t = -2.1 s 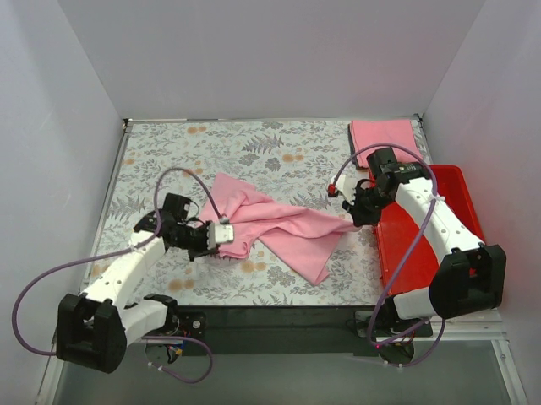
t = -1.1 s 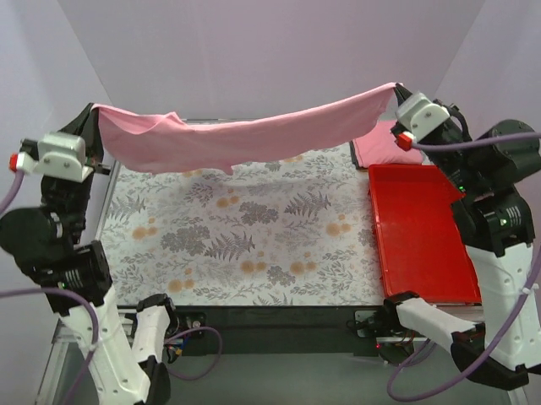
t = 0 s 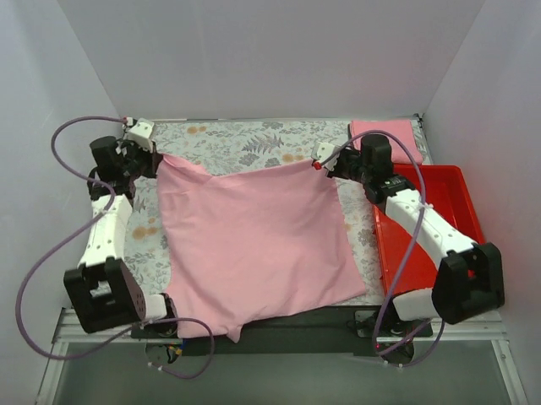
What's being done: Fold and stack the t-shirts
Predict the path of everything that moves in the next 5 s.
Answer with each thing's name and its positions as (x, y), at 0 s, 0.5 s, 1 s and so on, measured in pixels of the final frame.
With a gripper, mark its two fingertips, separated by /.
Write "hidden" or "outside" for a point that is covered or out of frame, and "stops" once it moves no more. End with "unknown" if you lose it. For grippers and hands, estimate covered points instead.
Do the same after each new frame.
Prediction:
pink t-shirt: (255, 245) (255, 238) (258, 243) (261, 247) (263, 250) stops
robot's left gripper: (168, 156)/(168, 156) (188, 157)/(188, 157) (190, 168)/(190, 168) (198, 205)/(198, 205) (198, 236)/(198, 236) (202, 250)/(202, 250) (199, 249)/(199, 249) (197, 244)/(197, 244) (181, 227)/(189, 224) (171, 214)/(179, 209) (171, 219)/(178, 213)
robot's right gripper: (328, 155)/(328, 155) (322, 156)/(322, 156) (326, 164)/(326, 164) (332, 172)/(332, 172) (338, 184)/(338, 184) (339, 186)/(339, 186) (339, 188)/(339, 188) (342, 199)/(342, 199) (335, 173)/(337, 160) (337, 207)/(338, 205) (341, 212)/(342, 210)

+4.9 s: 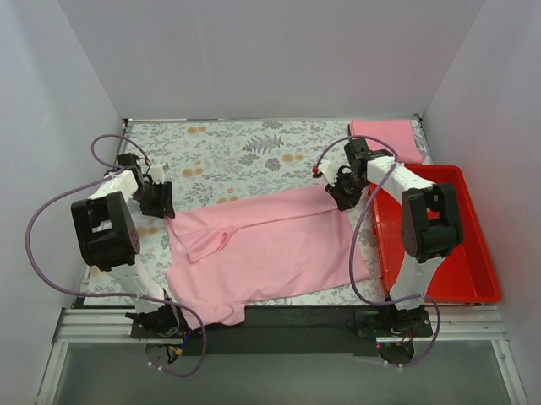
pink t-shirt: (263, 252) (262, 250) (258, 244) (250, 234) (243, 225) (243, 225) (243, 225) (243, 225) (243, 225) (242, 203) (242, 203)
robot's left gripper: (171, 217)/(179, 211) (174, 216)/(174, 216) (170, 201)/(170, 201) (163, 170)/(168, 165) (196, 197)/(201, 194) (216, 203)/(223, 198) (226, 202)/(226, 202) (217, 196)/(220, 194) (192, 196)/(195, 194) (191, 172)/(200, 164) (170, 207)/(182, 202)
robot's right gripper: (340, 209)/(341, 207) (344, 215)/(346, 213) (348, 208)/(349, 206) (331, 180)/(333, 176) (317, 176)/(319, 173) (319, 185)/(321, 183) (319, 185)/(321, 183) (318, 181)/(320, 179) (319, 180)/(321, 179) (317, 166)/(325, 156) (315, 196)/(320, 181)

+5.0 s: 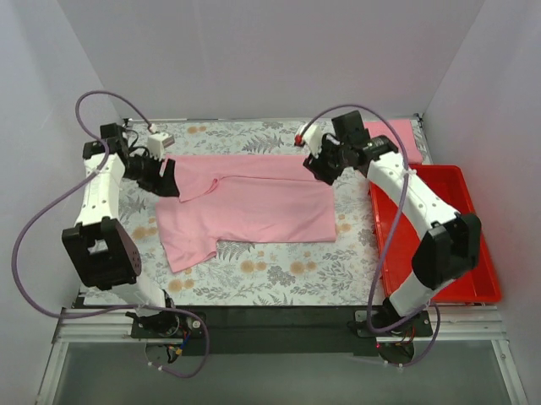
pink t-shirt: (242, 203) (242, 203) (242, 203) (241, 204) (243, 203) (247, 198) (248, 195) (249, 193) stops
robot's left gripper: (172, 195)/(185, 189) (172, 256)/(184, 257) (169, 261)/(183, 264) (169, 262)/(181, 268) (179, 269)/(179, 269) (175, 240)/(175, 240) (180, 206)/(180, 206) (189, 193)/(189, 193) (188, 191)/(188, 191) stops
robot's right gripper: (316, 178)/(323, 163) (323, 243)/(325, 232) (329, 245)/(330, 238) (329, 237)/(329, 237) (329, 238)/(329, 238) (335, 234)/(335, 234) (333, 214)/(333, 214) (334, 209)/(334, 209) (334, 203)/(334, 203) (332, 196)/(332, 196) (332, 197)/(332, 197)

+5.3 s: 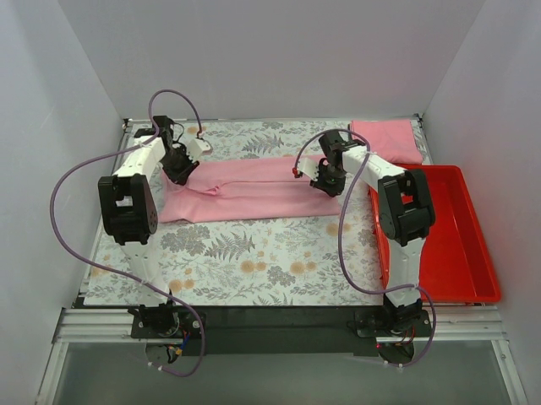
pink t-shirt: (249, 189) (249, 189) (249, 189) (249, 189) (249, 189) (249, 191) (251, 197) (252, 198) (252, 198) (253, 199) (256, 201)
robot's left gripper: (185, 186)/(189, 187) (152, 206)/(162, 201) (164, 218)/(174, 211) (164, 218)/(173, 211) (167, 217)/(168, 216) (161, 215)/(161, 215) (163, 223)/(166, 221) (198, 196)/(198, 196) (211, 193)/(211, 193) (209, 195)/(210, 194) (202, 217)/(202, 217)
robot's right gripper: (331, 196)/(332, 192) (337, 200)/(346, 189) (332, 209)/(342, 204) (334, 212)/(339, 210) (337, 212)/(337, 212) (340, 212)/(340, 212) (339, 224)/(346, 219) (338, 198)/(341, 196) (332, 184)/(334, 182) (319, 177)/(321, 174) (320, 186)/(322, 184)

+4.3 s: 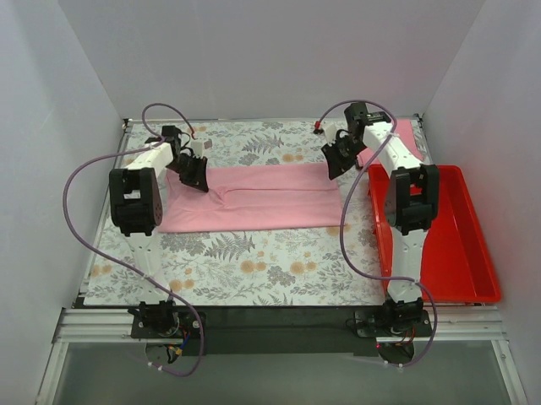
robot's left gripper: (212, 190)/(212, 189) (207, 203)/(207, 203) (202, 211)/(202, 211) (206, 167)/(211, 165) (207, 176)/(213, 173) (206, 176)/(212, 174) (207, 175)/(209, 174) (209, 172)/(209, 172) (200, 168)/(200, 168) (202, 159)/(202, 159) (195, 148)/(195, 148)
robot's right gripper: (329, 178)/(331, 176) (316, 182)/(318, 179) (324, 195)/(326, 192) (323, 198)/(328, 190) (331, 224)/(335, 216) (335, 228)/(338, 220) (338, 225)/(339, 223) (338, 224)/(338, 224) (338, 220)/(338, 220) stops

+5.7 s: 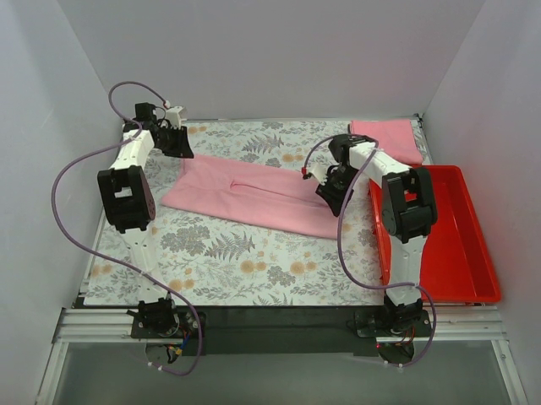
pink t-shirt: (256, 196) (256, 196) (257, 199) (258, 205) (258, 208) (258, 211) (257, 214) (256, 211) (256, 205) (258, 195) (260, 186)
robot's left gripper: (194, 155)/(197, 153) (193, 168)/(196, 166) (194, 193)/(195, 193) (199, 145)/(202, 143) (211, 155)/(213, 153) (220, 186)/(221, 184) (235, 167)/(236, 165) (232, 156)/(236, 152) (234, 192)/(236, 190) (236, 184)/(237, 183) (239, 171)/(240, 170)
robot's right gripper: (335, 216)/(338, 209) (323, 185)/(326, 180) (324, 199)/(326, 196) (295, 256)/(296, 251) (294, 234)/(294, 231) (305, 238)/(306, 236) (284, 266)/(285, 263) (283, 197)/(285, 195) (279, 197)/(279, 197) (284, 187)/(284, 187) (289, 174)/(289, 174)

